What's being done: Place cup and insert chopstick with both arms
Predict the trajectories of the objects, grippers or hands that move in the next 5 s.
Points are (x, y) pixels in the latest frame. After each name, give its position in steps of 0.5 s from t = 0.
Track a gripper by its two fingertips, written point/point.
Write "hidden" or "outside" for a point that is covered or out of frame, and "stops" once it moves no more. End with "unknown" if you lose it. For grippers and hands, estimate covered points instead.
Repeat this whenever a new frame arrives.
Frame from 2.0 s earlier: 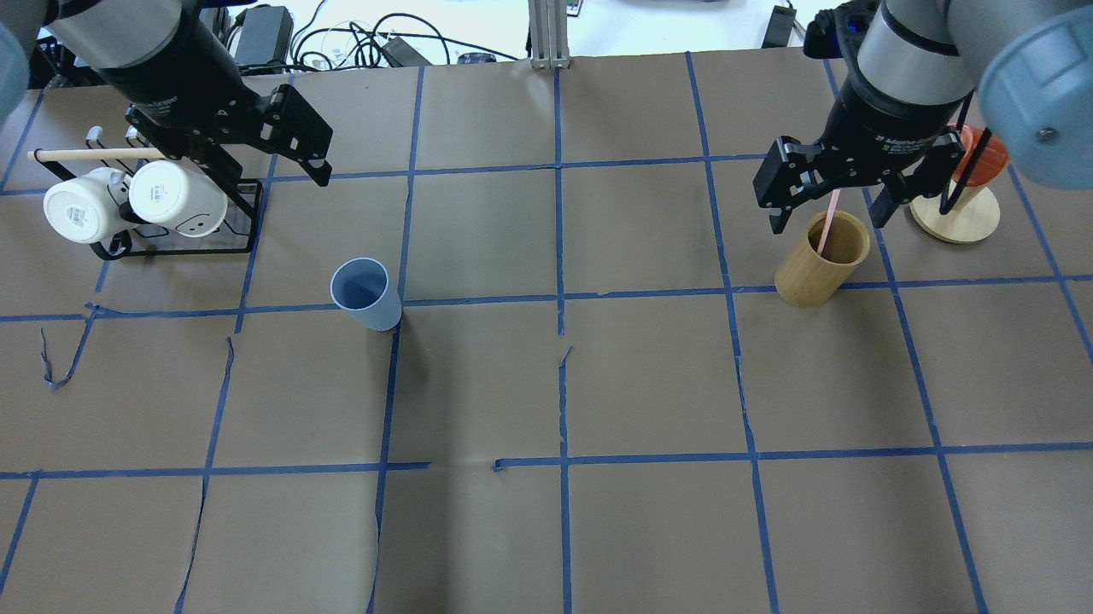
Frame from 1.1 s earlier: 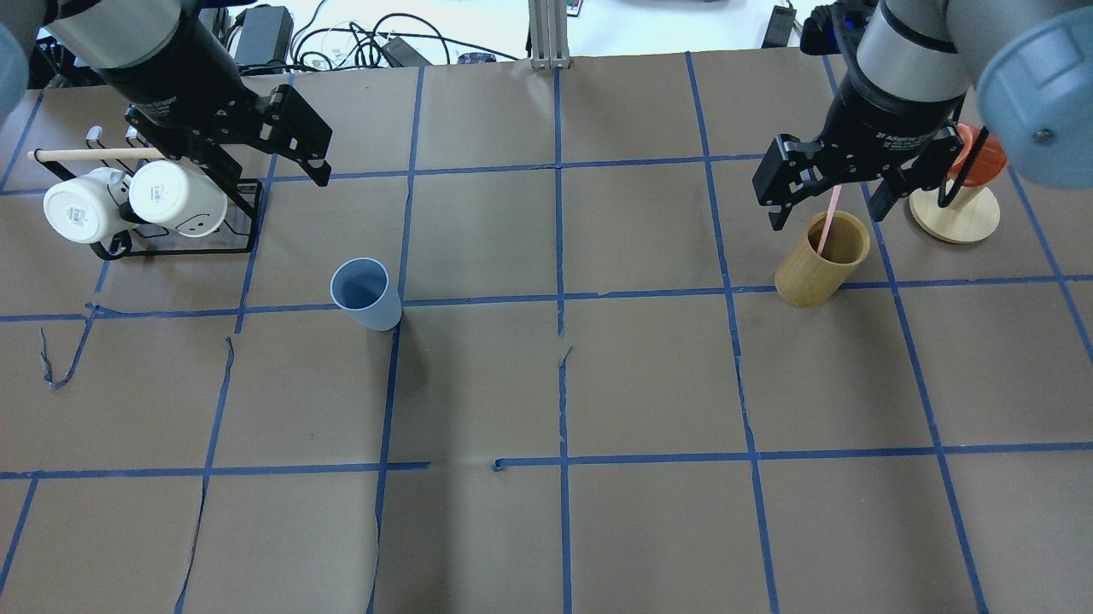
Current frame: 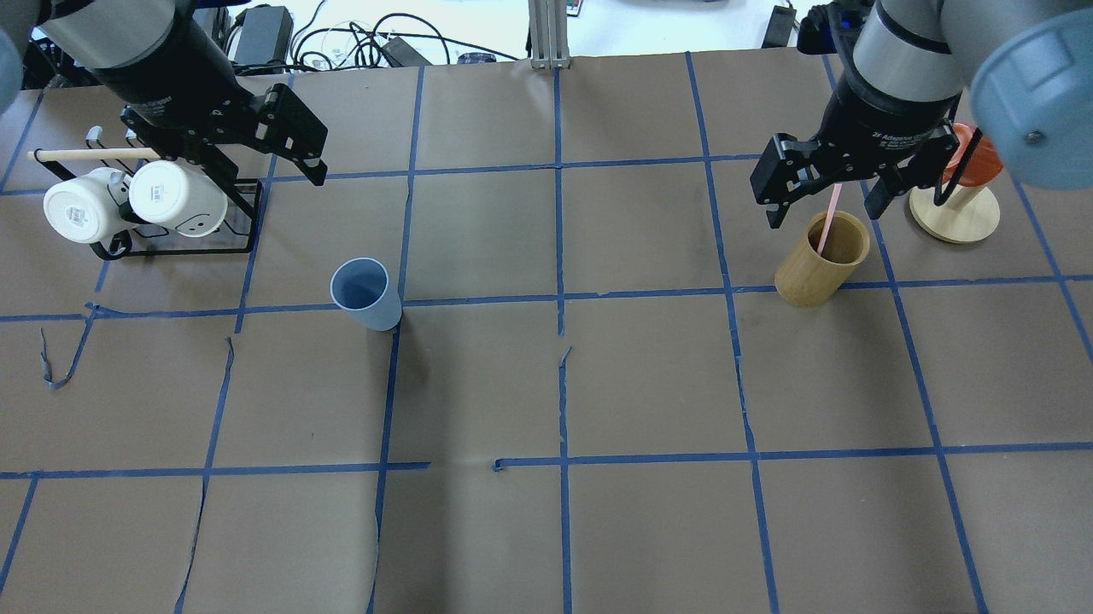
light blue cup: (365, 293) (365, 293) (365, 293) (365, 293) (365, 293) (365, 293) (365, 293) (365, 293) (365, 293) (413, 276) (470, 256)
robot's left gripper: (238, 180)/(320, 178) (238, 180)/(319, 179) (235, 192)/(313, 195) (232, 194)/(310, 197) (232, 195)/(310, 197) (259, 205)/(335, 199) (329, 224)/(395, 220) (354, 256)/(418, 254) (367, 277)/(417, 276) (398, 269)/(401, 269) (480, 234)/(483, 234)
robot's right gripper: (775, 220)/(866, 212) (774, 198)/(864, 191) (771, 195)/(861, 188) (775, 201)/(864, 194) (833, 180)/(919, 183) (817, 180)/(891, 183) (812, 171)/(876, 173) (828, 175)/(858, 177) (833, 174)/(855, 175) (834, 168)/(856, 169) (832, 161)/(848, 162)

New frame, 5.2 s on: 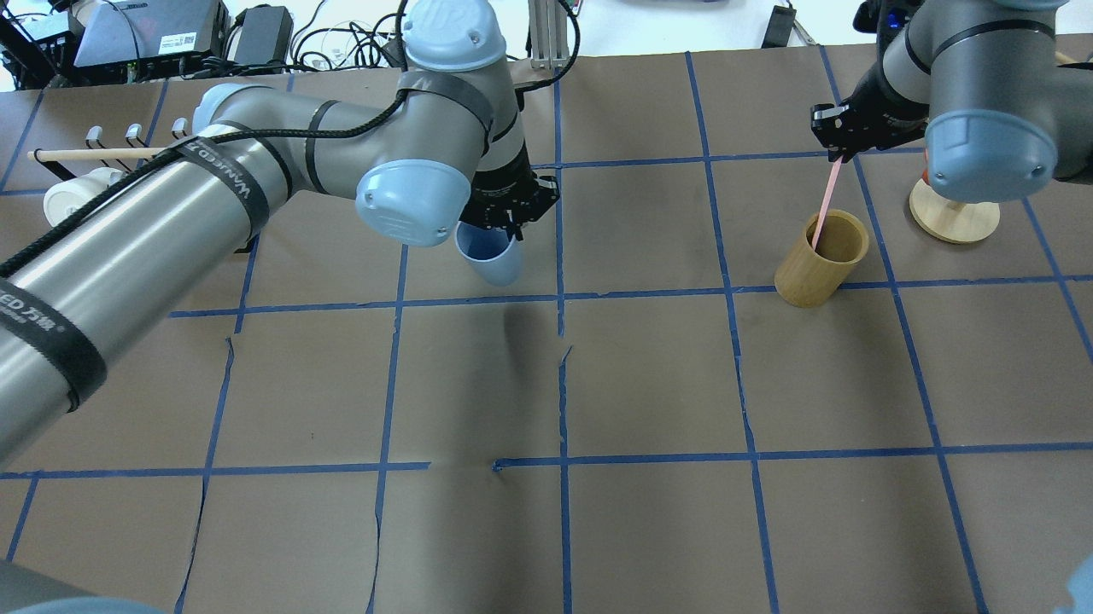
light blue cup: (488, 249) (536, 280) (558, 303) (567, 302) stops
pink chopstick: (821, 218) (828, 209) (846, 198) (872, 165) (844, 128) (703, 130) (611, 187) (584, 222) (575, 247) (577, 257) (577, 261)
robot's left gripper: (511, 235)/(514, 234) (563, 267)/(566, 267) (577, 289)/(586, 287) (542, 258)/(587, 252) (472, 178)/(550, 168) (405, 183)/(492, 174) (348, 204)/(435, 198) (328, 201)/(414, 194) (312, 191)/(398, 181) (305, 189)/(391, 179) (302, 187)/(389, 179)
robot's right gripper: (834, 154)/(844, 155) (841, 142)/(847, 143) (863, 122)/(870, 122) (902, 70)/(910, 70) (870, 24)/(879, 24) (716, 38)/(724, 40) (620, 115)/(628, 117) (595, 162)/(603, 164) (590, 181)/(597, 183) (586, 187)/(597, 190) (572, 165)/(629, 180)

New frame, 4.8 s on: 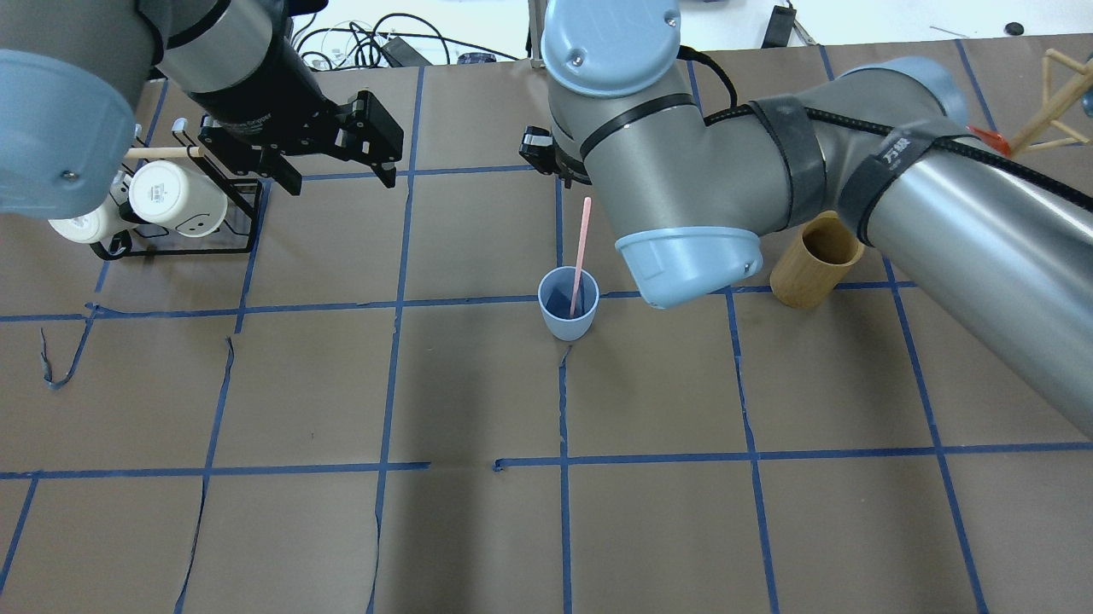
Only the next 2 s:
robot's right gripper: (576, 180)/(609, 188) (588, 153)/(665, 170) (673, 168)/(757, 180) (740, 198)/(826, 191) (749, 213)/(836, 205)

